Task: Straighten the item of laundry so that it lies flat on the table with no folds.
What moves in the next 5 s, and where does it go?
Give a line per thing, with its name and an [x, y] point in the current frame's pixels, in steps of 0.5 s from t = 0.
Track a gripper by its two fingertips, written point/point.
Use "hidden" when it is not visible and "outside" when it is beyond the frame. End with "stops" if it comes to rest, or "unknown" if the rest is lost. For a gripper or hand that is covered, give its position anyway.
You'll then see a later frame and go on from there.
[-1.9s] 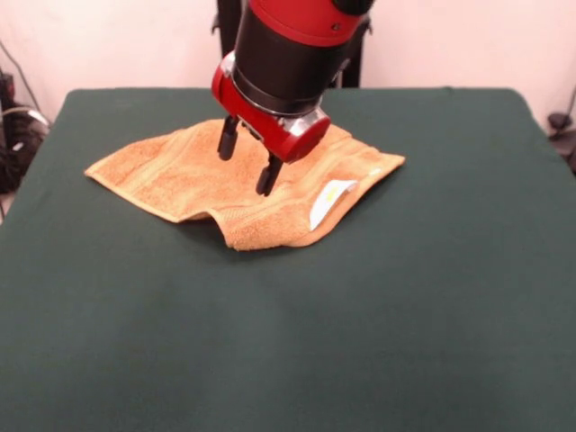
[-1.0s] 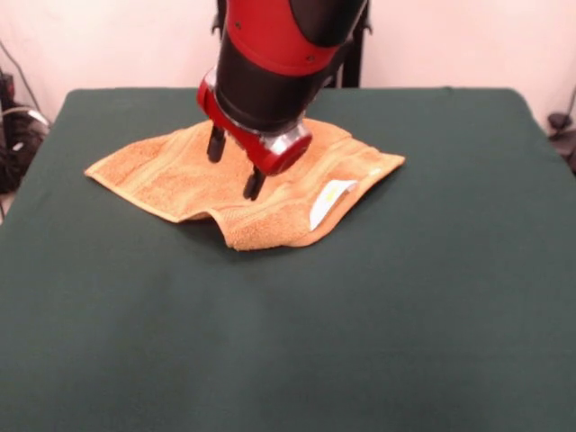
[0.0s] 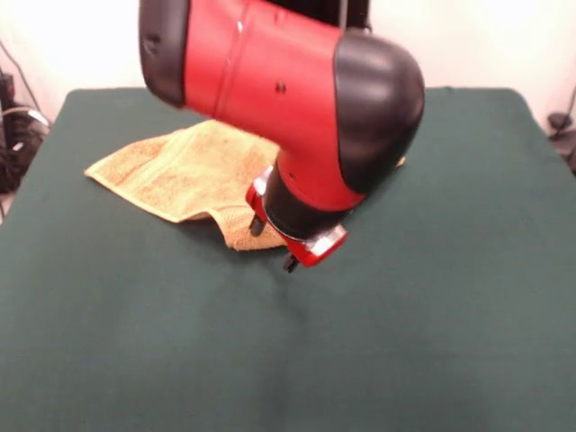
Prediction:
gripper: [283, 265]/[260, 238] [280, 266]/[259, 239] [280, 266]/[259, 238] [279, 266]/[259, 238] [279, 266]/[258, 238] [279, 264]/[258, 236] [268, 266]/[247, 238] [267, 267]/[247, 238] [268, 266]/[247, 238] [269, 264]/[249, 236] [266, 250]/[247, 221]

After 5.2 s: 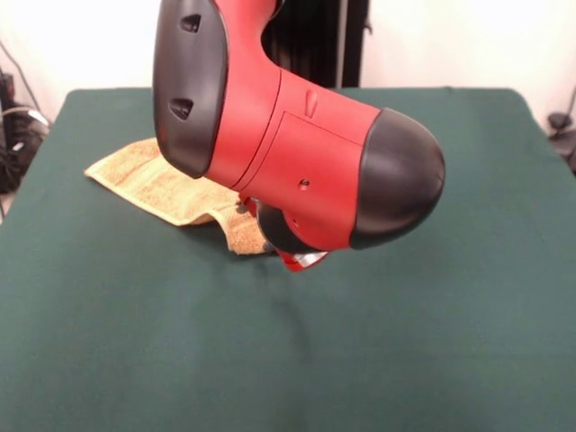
orange towel: [248, 179] [248, 181] [247, 182] [246, 183] [246, 183] [246, 183] [246, 184] [246, 189] [247, 203] [262, 245] [305, 306]
gripper: [265, 247]/[246, 217] [259, 239]/[241, 210] [254, 247]/[236, 219] [253, 254]/[234, 226] [244, 268]/[224, 240] [241, 271]/[221, 242] [235, 258]/[235, 258] [238, 261]/[238, 261] [240, 285]/[240, 285] [252, 315]/[252, 315] [333, 352]/[333, 352]

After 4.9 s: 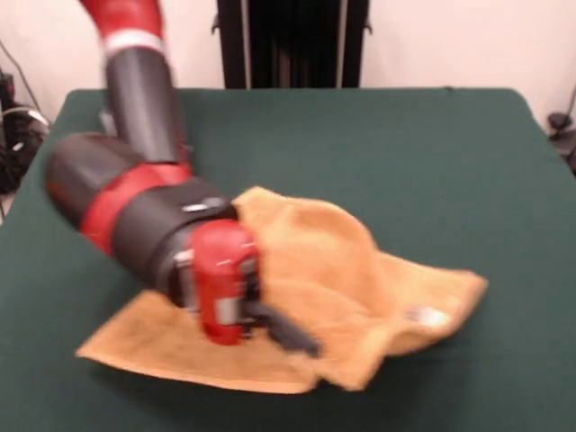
orange towel: [286, 304] [378, 313] [400, 329] stops
gripper: [330, 352]/[330, 352] [574, 320]/[573, 321] outside outside outside/[540, 373] [496, 310]/[449, 315] [469, 213]/[426, 213] [484, 249]/[439, 246] [486, 279]/[443, 274] [505, 262]/[468, 254] [504, 279]/[469, 265]

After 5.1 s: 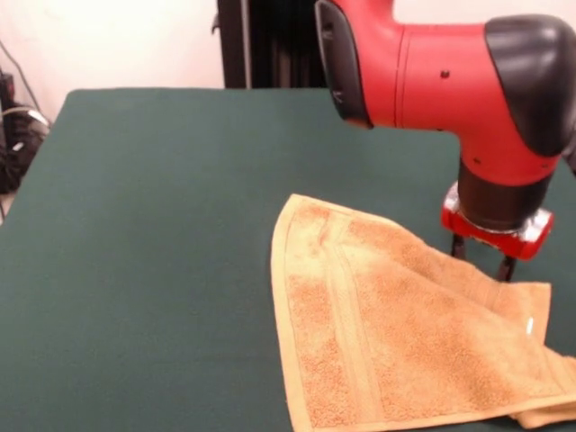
gripper: [503, 281]/[469, 265] [505, 241]/[472, 225] [518, 219]/[483, 203] [545, 287]/[502, 270] [545, 332]/[500, 314] [526, 359]/[483, 340] [525, 358]/[484, 336] [531, 341]/[489, 318] [555, 297]/[505, 273] [536, 291]/[490, 267] [507, 293]/[465, 270]

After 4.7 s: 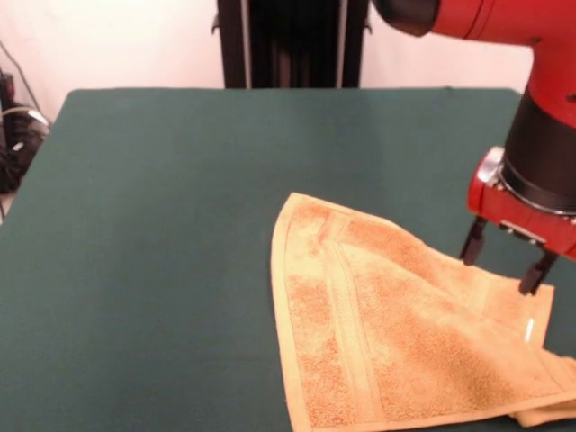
gripper: [530, 291]/[485, 267] [505, 294]/[464, 271] [491, 301]/[453, 278] [477, 305]/[442, 283] [472, 310]/[439, 288] [471, 306]/[438, 284] [452, 273]/[422, 251] [435, 247]/[408, 225] [441, 237]/[414, 214] [528, 186]/[494, 163] outside/[552, 178]

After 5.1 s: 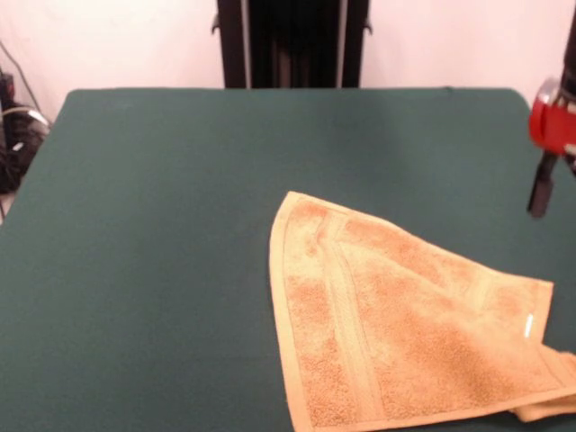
orange towel: [398, 325] [398, 325] [398, 324] [397, 323] [396, 322] [393, 314] [386, 294] [383, 290] stops
gripper: outside/[552, 209] [560, 309]/[517, 286] [530, 323]/[494, 301] [526, 310]/[491, 287] [499, 301]/[493, 297] [496, 298]/[496, 298] [472, 245]/[472, 245] [446, 225]/[446, 225] [427, 262]/[427, 262] [428, 258]/[428, 258] [431, 243]/[431, 243]

